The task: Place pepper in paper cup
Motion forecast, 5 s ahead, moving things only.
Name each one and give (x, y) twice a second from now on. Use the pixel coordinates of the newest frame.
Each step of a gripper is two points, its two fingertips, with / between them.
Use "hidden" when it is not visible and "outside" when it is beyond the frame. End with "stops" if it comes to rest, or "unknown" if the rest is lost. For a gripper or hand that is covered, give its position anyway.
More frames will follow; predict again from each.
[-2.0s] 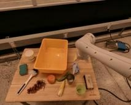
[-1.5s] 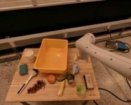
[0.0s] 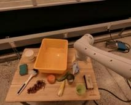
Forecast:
robot's right gripper: (72, 62)/(85, 61) (66, 70)/(80, 68) (59, 76)/(72, 72) (53, 80)/(66, 75) (53, 80)/(65, 75) (52, 79)/(64, 74) (53, 78)/(64, 73) (55, 76)/(66, 72) (58, 74)/(70, 72) stops

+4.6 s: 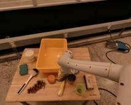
green chili pepper: (63, 78) (63, 78) (63, 78) (63, 78) (63, 78) (63, 78) (63, 78) (64, 78) (64, 79) (65, 79) (67, 78)
metal cup: (72, 79) (72, 79) (72, 79) (72, 79) (72, 79) (71, 79) (72, 80) (72, 81) (73, 82) stops
robot's right gripper: (59, 75)/(70, 72) (59, 75)/(70, 72) (59, 75)/(70, 72) (59, 75)/(70, 72) (59, 75)/(70, 72) (59, 75)/(70, 72) (58, 76)/(70, 74) (58, 80)/(70, 77) (58, 81)/(70, 78) (60, 78)/(71, 76) (61, 77)/(72, 75)

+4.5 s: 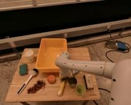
green chili pepper: (65, 79) (67, 78) (66, 78) (66, 78) (66, 78) (68, 79) (69, 79) (69, 76) (70, 72) (70, 70) (68, 68)
robot's right gripper: (60, 78)/(71, 76) (61, 77)/(72, 75) (61, 76)/(73, 75) (62, 75)/(74, 76) (64, 76)/(74, 77) (68, 77)/(70, 77) (69, 77)/(70, 77) (70, 74)/(71, 74) (70, 70)/(71, 70) (71, 67)/(72, 67) (69, 64)/(70, 64)

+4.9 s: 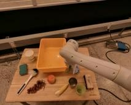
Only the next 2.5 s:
green chili pepper: (69, 68) (64, 67) (57, 64) (51, 61) (48, 58) (46, 57)
robot's right gripper: (70, 65)/(71, 65) (65, 62)/(65, 62) (57, 60)/(58, 60) (52, 57)/(52, 57) (46, 53)/(47, 53) (45, 53)/(46, 52)

